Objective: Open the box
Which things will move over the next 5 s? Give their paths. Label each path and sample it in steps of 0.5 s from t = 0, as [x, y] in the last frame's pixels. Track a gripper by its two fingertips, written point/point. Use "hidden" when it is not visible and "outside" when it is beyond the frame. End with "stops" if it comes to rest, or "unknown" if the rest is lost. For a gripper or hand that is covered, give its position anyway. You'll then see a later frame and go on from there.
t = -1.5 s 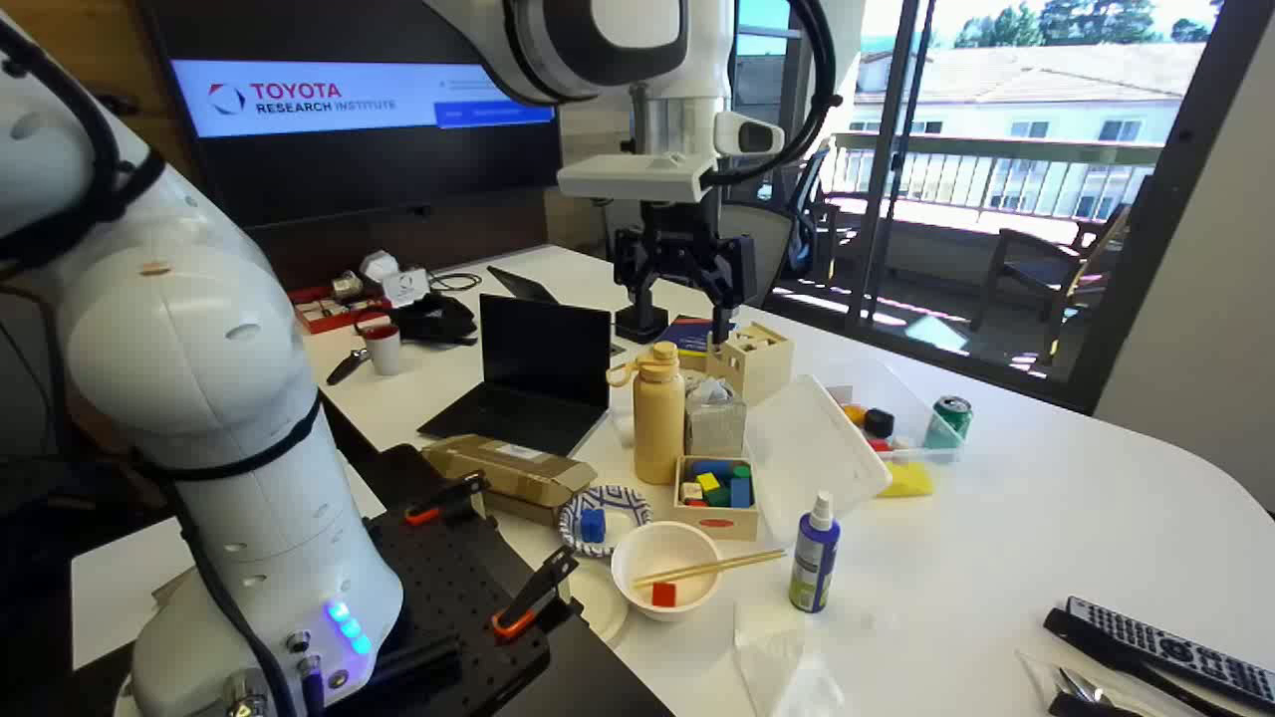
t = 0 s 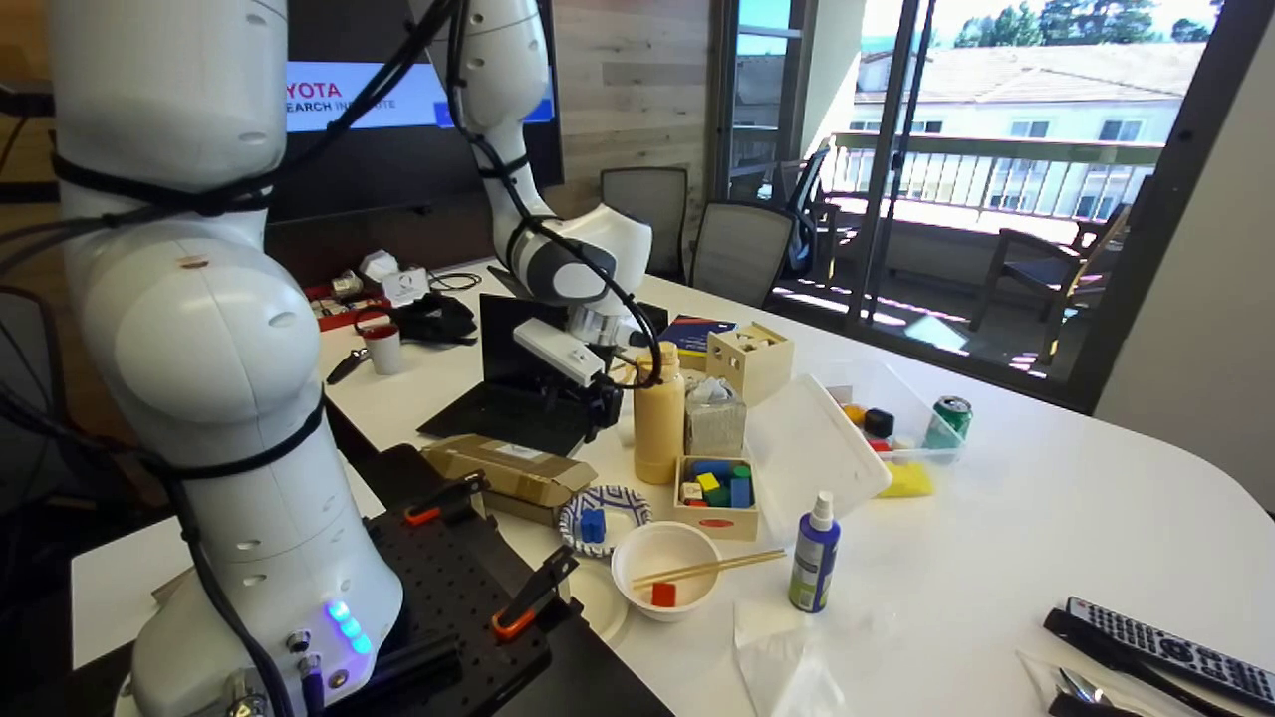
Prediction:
brown cardboard box: [508, 476] [508, 476] [508, 476] [508, 476] [507, 475] [507, 473] [506, 469] [507, 462] [509, 455] stops
gripper: [591, 438]/[551, 411] [574, 478]/[540, 444] [575, 514]/[544, 474] [573, 520]/[545, 477] [571, 513]/[544, 468] [572, 489]/[542, 446] [560, 474]/[528, 433] [558, 447]/[524, 410] [552, 426]/[516, 392] [565, 408]/[527, 381] [582, 409]/[542, 391]

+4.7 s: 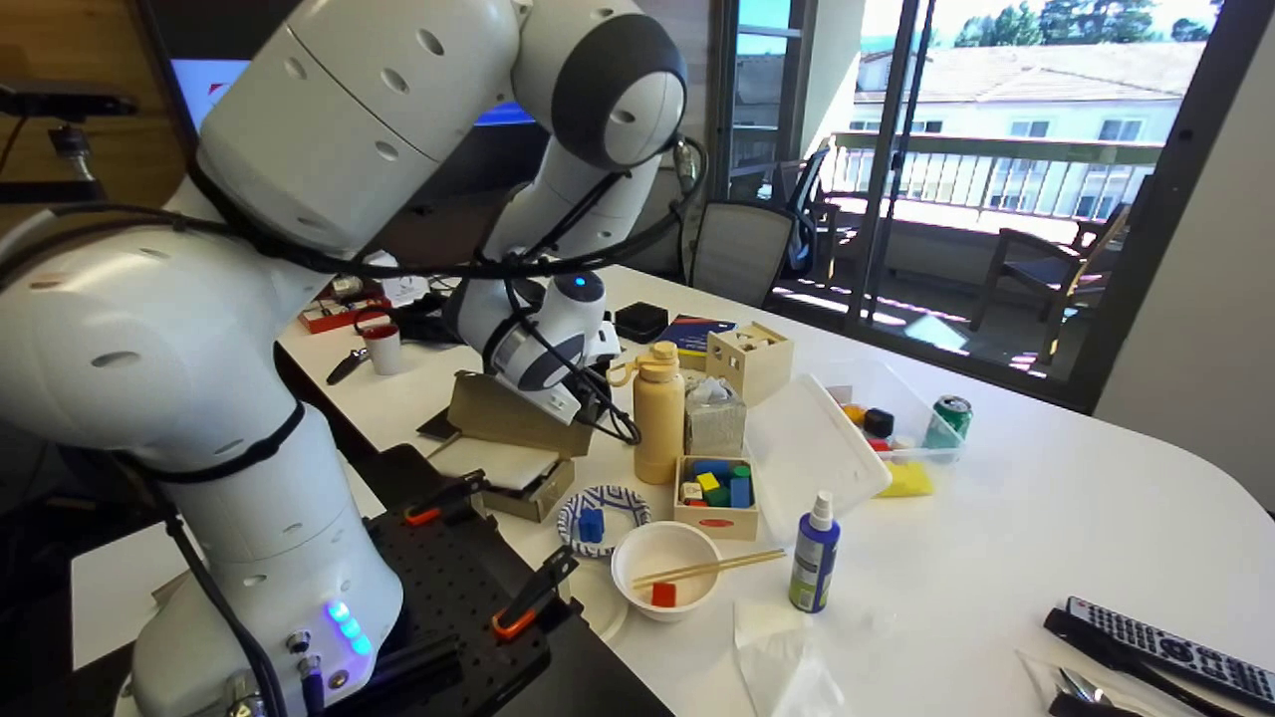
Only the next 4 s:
gripper: [573, 408]/[535, 385] [586, 413]/[547, 397] [588, 422]/[548, 410] [575, 429]/[533, 423] [569, 440]/[528, 436] [568, 443]/[527, 439] [569, 442]/[528, 438] [573, 430]/[531, 428] [564, 419]/[520, 418]

